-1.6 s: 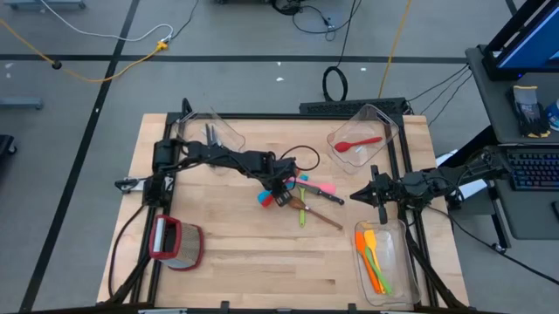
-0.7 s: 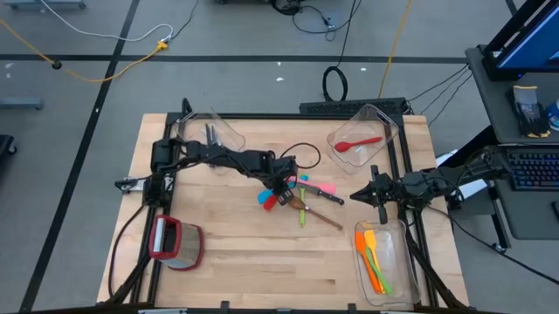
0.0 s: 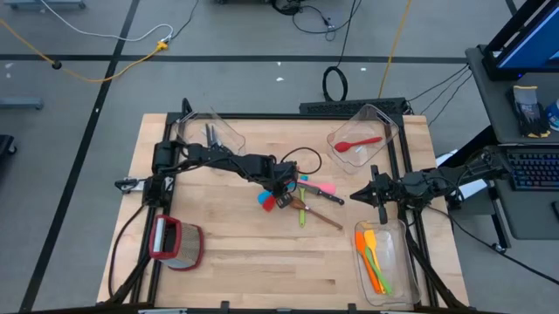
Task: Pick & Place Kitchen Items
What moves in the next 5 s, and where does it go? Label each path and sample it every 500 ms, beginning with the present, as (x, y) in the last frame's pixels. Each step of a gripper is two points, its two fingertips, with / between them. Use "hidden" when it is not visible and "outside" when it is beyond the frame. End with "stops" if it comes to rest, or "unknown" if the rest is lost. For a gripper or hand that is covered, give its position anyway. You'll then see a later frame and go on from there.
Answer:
red spatula: (283, 189) (282, 189) (282, 188) (277, 186) (273, 177) (282, 154) (289, 138) (296, 150) (302, 162) (303, 166) (303, 169)
robot's left gripper: (280, 186)/(283, 190) (279, 186)/(281, 190) (280, 188)/(280, 189) (277, 187)/(277, 187) (265, 180)/(265, 180) (271, 164)/(271, 164) (290, 136)/(290, 136) (302, 151)/(302, 151) (305, 158)/(305, 158) (305, 159)/(305, 159) (305, 163)/(305, 163)
robot's right gripper: (350, 197)/(350, 197) (350, 197)/(350, 197) (350, 197)/(350, 197) (350, 197)/(350, 197) (350, 197)/(350, 197) (350, 197)/(350, 197) (349, 183)/(349, 183) (345, 162)/(345, 162) (345, 154)/(346, 152) (333, 165)/(337, 160) (315, 155)/(318, 150)

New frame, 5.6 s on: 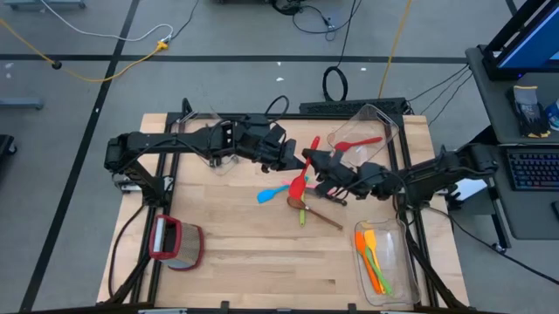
red spatula: (303, 172) (310, 176) (317, 181) (325, 184) (332, 190) (344, 207) (363, 229) (378, 244) (394, 260) (388, 260) (382, 256)
robot's left gripper: (305, 165)/(305, 165) (302, 156)/(303, 156) (287, 125)/(290, 127) (273, 116)/(277, 119) (274, 123)/(277, 127) (265, 135)/(268, 139) (268, 142)/(271, 147) (269, 146)/(272, 151) stops
robot's right gripper: (302, 153)/(303, 150) (308, 148)/(308, 147) (313, 152)/(313, 152) (316, 175)/(316, 174) (325, 197)/(324, 197) (342, 227)/(342, 227) (377, 252)/(377, 252) (414, 279)/(414, 279) (406, 285)/(407, 284) (388, 277)/(388, 277) (386, 272)/(387, 271)

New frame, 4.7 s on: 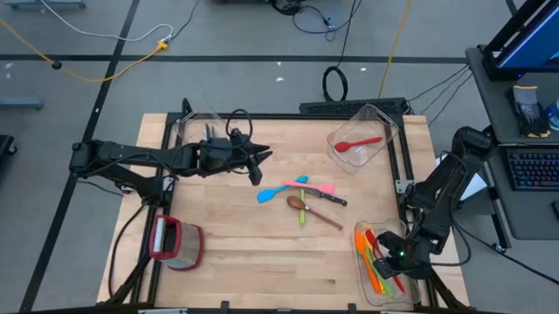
robot's left gripper: (270, 147)/(273, 151) (271, 150)/(273, 155) (272, 153)/(274, 158) (273, 155)/(275, 160) (267, 167)/(268, 172) (252, 169)/(252, 174) stops
robot's right gripper: (387, 276)/(387, 276) (385, 269)/(387, 268) (385, 270)/(388, 269) (393, 286)/(397, 284) (394, 284)/(394, 284) (368, 254)/(368, 254) (331, 216)/(331, 216) (316, 210)/(316, 210) (314, 210)/(314, 210) (314, 215)/(315, 210) (312, 218)/(312, 207)

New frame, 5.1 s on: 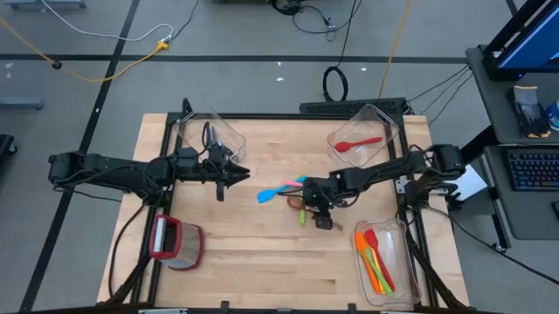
brown wooden spoon: (312, 211) (312, 211) (312, 207) (311, 198) (316, 177) (326, 148) (340, 140) (354, 137) (366, 135) (363, 140) (359, 144)
robot's right gripper: (312, 218)/(312, 207) (311, 215)/(312, 205) (312, 209)/(312, 207) (307, 208)/(308, 206) (306, 191)/(306, 189) (309, 154)/(309, 151) (332, 119)/(332, 117) (359, 122)/(358, 120) (365, 130)/(365, 128) (363, 137)/(363, 135) (355, 141)/(354, 139)

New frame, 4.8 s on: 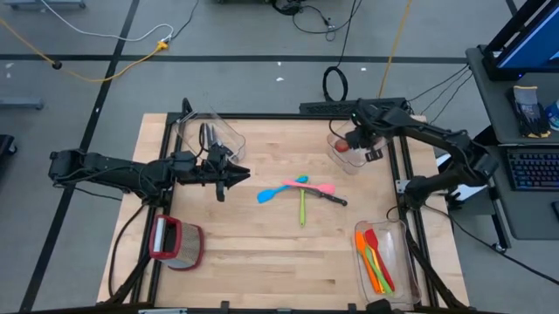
robot's left gripper: (251, 171)/(251, 175) (251, 171)/(251, 175) (251, 171)/(251, 175) (251, 171)/(251, 175) (251, 171)/(251, 175) (251, 170)/(251, 174) (250, 167)/(251, 170) (250, 166)/(251, 170) (251, 163)/(252, 167) (265, 165)/(266, 170) (287, 174)/(288, 179)
robot's right gripper: (359, 140)/(359, 138) (356, 143)/(355, 142) (354, 148)/(353, 146) (353, 148)/(353, 145) (354, 144)/(353, 139) (354, 134)/(354, 133) (345, 148)/(345, 148) (344, 170)/(344, 170) (353, 177)/(353, 177) (363, 179)/(363, 179) (366, 174)/(366, 174)

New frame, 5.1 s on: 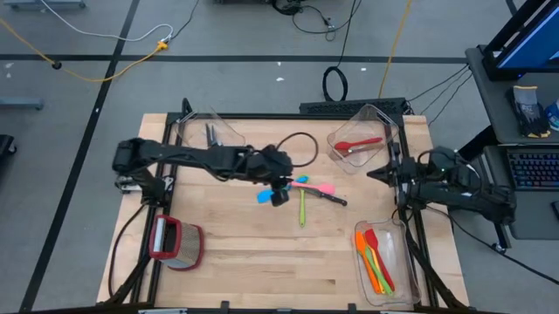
pink spatula: (310, 187) (310, 187) (310, 187) (310, 187) (310, 187) (310, 187) (310, 187) (311, 183) (312, 177) (319, 165) (342, 138)
robot's left gripper: (290, 174)/(292, 179) (294, 179)/(296, 184) (293, 184)/(294, 189) (293, 184)/(294, 188) (291, 175)/(295, 186) (290, 179)/(293, 193) (290, 179)/(292, 191) (291, 184)/(292, 188) (291, 183)/(291, 185) (296, 172)/(297, 174) (315, 154)/(316, 156)

